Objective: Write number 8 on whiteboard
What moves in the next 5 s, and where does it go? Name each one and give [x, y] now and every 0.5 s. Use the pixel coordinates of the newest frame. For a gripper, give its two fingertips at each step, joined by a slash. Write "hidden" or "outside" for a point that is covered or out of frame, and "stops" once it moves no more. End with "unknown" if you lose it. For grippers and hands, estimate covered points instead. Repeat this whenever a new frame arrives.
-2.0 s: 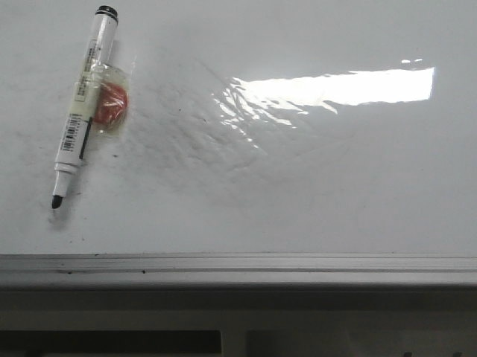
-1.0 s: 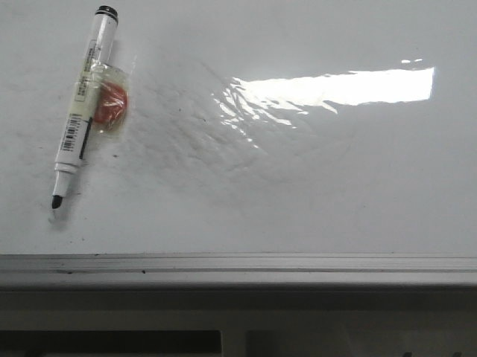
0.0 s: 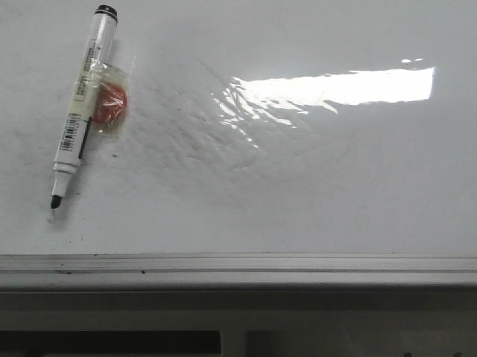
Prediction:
white marker with taped red magnet: [84, 106] [84, 106] [84, 106] [84, 106] [85, 105] [101, 101] [151, 94] [170, 89] [185, 83] [210, 35] [235, 6]
left gripper: outside outside outside outside [98, 150]/[73, 141] [91, 148]/[75, 139] [123, 155]/[109, 131] [145, 152]/[134, 118] [130, 140]/[115, 99] outside outside
right gripper: outside outside outside outside outside outside [432, 77]/[474, 74] [192, 43]/[262, 46] [206, 37]/[251, 42] outside outside

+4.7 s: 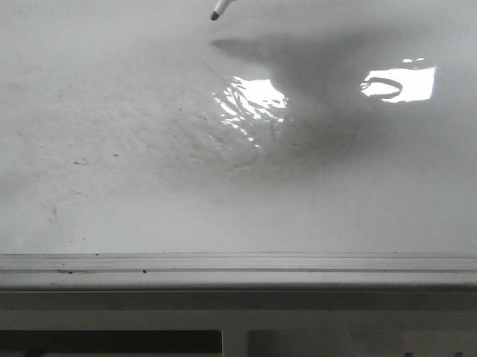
white marker with taped red magnet: [223, 4] [244, 7] [264, 10] [243, 10] [171, 20] [104, 31] [95, 35] [68, 89] [51, 132] [59, 132] [60, 132]
left gripper: outside outside outside outside outside [107, 83]/[83, 48] [108, 83]/[76, 49] [85, 120]/[56, 106] [70, 152]/[44, 153] [64, 130]/[41, 136] [29, 76]/[17, 90]

